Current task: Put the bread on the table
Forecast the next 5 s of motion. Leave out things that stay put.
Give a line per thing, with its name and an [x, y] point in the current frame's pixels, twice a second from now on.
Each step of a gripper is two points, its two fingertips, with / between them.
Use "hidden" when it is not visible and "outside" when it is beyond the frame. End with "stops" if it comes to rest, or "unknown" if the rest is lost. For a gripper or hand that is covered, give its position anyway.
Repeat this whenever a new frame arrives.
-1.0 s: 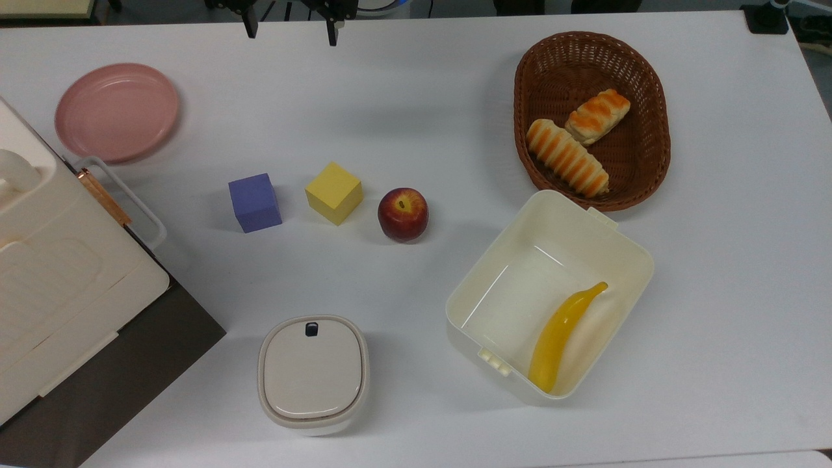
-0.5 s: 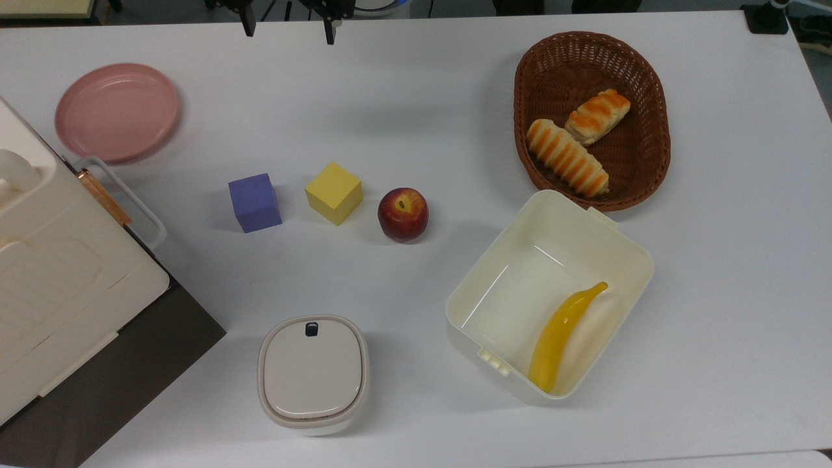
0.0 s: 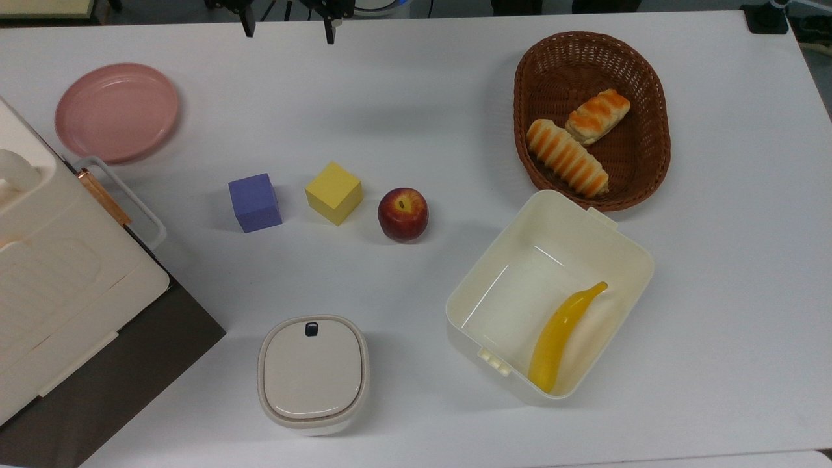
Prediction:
long ridged bread roll: [567, 157] [567, 157] [567, 157] [567, 157] [567, 157] [567, 157] [567, 157] [565, 158] [562, 157] [523, 157] [394, 176]
gripper: [255, 31]/[328, 38] [261, 43]/[333, 45] [270, 81]/[340, 75] [279, 113]/[344, 102] [313, 122]/[376, 108] [442, 119]/[499, 102] [514, 141]/[564, 124] [530, 154]/[576, 140] [546, 159]/[566, 154] [509, 135]/[533, 132] [348, 141]/[383, 140]

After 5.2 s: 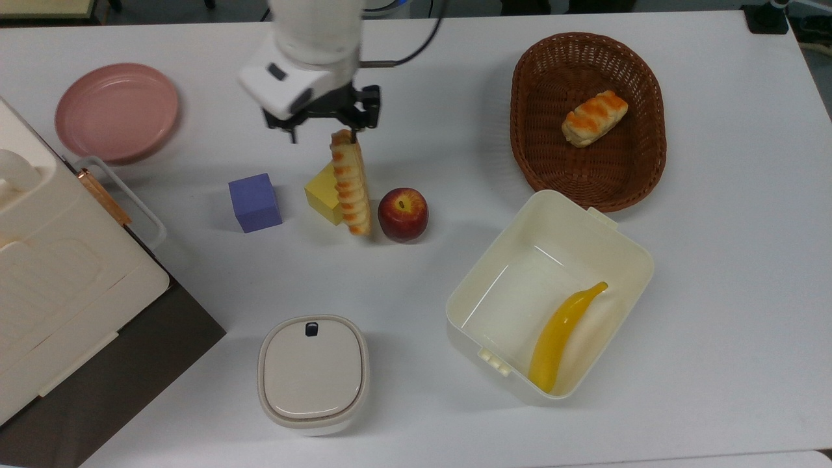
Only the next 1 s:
long ridged bread roll: [351, 182] [372, 192] [372, 183]
gripper: [300, 137]/[351, 137] [251, 100]/[321, 105] [262, 56]/[334, 64]

